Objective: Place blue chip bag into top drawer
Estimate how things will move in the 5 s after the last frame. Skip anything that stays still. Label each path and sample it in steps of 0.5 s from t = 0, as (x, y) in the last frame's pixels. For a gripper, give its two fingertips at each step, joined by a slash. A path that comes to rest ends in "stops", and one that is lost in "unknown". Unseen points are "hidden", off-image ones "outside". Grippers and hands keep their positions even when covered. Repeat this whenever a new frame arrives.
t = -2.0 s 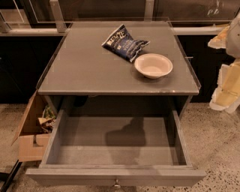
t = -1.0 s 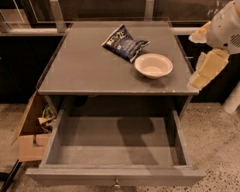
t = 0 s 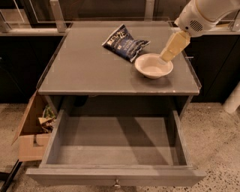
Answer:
white robot gripper with yellow fingers: (161, 61)/(175, 23) (151, 55)/(166, 21) (146, 52)/(162, 21) (142, 50)/(159, 22) (135, 47)/(151, 21) (129, 48)/(144, 23) (125, 54)/(137, 30) (124, 60)/(135, 38) (123, 60)/(133, 42) (123, 59)/(130, 47) (123, 58)/(129, 49)

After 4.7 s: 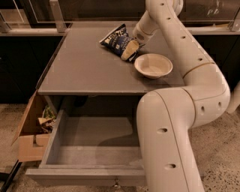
blue chip bag: (122, 44) (122, 43) (122, 43) (121, 40) (120, 29) (118, 34) (117, 40) (114, 40) (112, 40) (117, 39) (124, 42)
white robot gripper with yellow fingers: (123, 59)/(130, 49) (123, 58)/(129, 50) (124, 58)/(129, 50) (124, 54)/(129, 46) (126, 41)/(131, 34) (127, 46)/(131, 39) (127, 51)/(131, 44) (124, 52)/(127, 44) (122, 52)/(126, 44) (127, 53)/(131, 44) (134, 60)/(138, 49)

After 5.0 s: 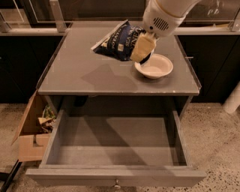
blue chip bag: (124, 42) (126, 54) (133, 65) (141, 77) (146, 91) (147, 101) (146, 101) (149, 110) (152, 119) (150, 124) (150, 127)
white robot gripper with yellow fingers: (134, 60)/(138, 49) (135, 72)/(139, 62) (141, 84)/(144, 73) (145, 96)/(147, 86) (148, 110)/(149, 100) (148, 119)/(150, 109) (147, 119)/(149, 109) (149, 127)/(150, 119) (150, 135)/(151, 126) (149, 138)/(150, 130) (149, 140)/(150, 132)

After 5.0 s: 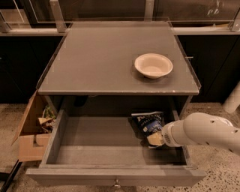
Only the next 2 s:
white robot gripper with yellow fingers: (149, 140)/(150, 132) (149, 140)/(151, 130) (144, 141)/(149, 126) (137, 143)/(148, 120) (131, 144)/(151, 116)

